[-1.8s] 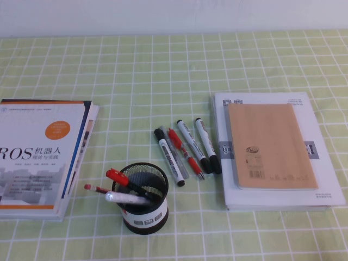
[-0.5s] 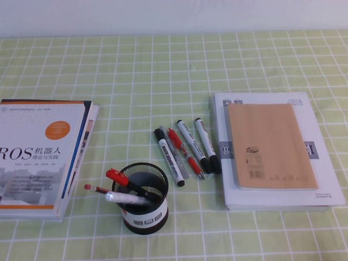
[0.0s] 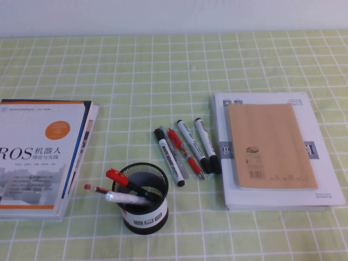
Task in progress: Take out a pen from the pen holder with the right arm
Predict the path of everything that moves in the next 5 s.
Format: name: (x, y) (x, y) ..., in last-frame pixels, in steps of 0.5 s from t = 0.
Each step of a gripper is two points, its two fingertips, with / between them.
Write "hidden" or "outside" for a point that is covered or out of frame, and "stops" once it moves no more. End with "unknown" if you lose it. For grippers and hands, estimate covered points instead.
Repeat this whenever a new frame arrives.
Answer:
black robot gripper: outside outside outside outside (272, 185)/(276, 175) (163, 203)/(172, 192) (133, 206)/(152, 189) (103, 209)/(132, 187) (104, 205)/(128, 186) (104, 200)/(124, 185) (105, 195)/(120, 184)

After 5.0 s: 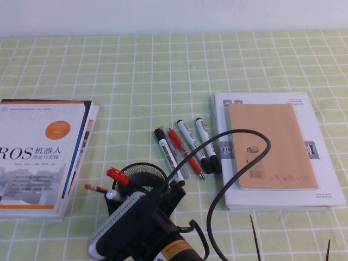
white pen: (133, 200) (132, 199) (131, 200) (129, 204) (130, 207) (133, 208) stops
black mesh pen holder: (142, 198) (138, 201) stops
black pen with red cap: (134, 186) (130, 188) (128, 190) (127, 193) stops
red pencil with eraser: (120, 196) (122, 193) (120, 195) (116, 199) (118, 203) (122, 206) stops
black robot gripper: (105, 195)/(120, 184) (106, 192)/(120, 180) (106, 194)/(121, 182) (102, 200)/(121, 184) (100, 203)/(122, 184) (100, 209)/(123, 189) (102, 216)/(126, 196) (109, 219)/(132, 198) (111, 218)/(131, 200) (111, 214)/(125, 202) (111, 213)/(122, 201)

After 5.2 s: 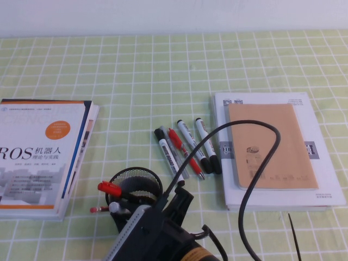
white pen: (133, 208) (140, 193) (163, 154) (186, 140) (198, 160) (168, 151) (166, 160) (157, 151) (154, 152) (130, 166) (130, 166)
red pencil with eraser: (122, 207) (129, 209) (132, 209) stops
whiteboard marker with black cap: (169, 157) (169, 157) (169, 157) (169, 157) (169, 157) (164, 147) stops
black robot gripper: (111, 213)/(122, 201) (115, 184)/(126, 172) (146, 134)/(159, 123) (181, 116)/(193, 109) (183, 132)/(194, 128) (152, 125)/(162, 121) (150, 134)/(159, 130) (143, 126)/(153, 123) (142, 125)/(154, 123) (147, 124)/(163, 125) (185, 121)/(196, 124)

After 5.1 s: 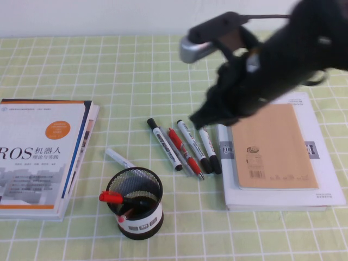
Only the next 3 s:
black robot gripper: (192, 121)/(202, 124) (276, 171)/(283, 164) outside outside outside outside outside

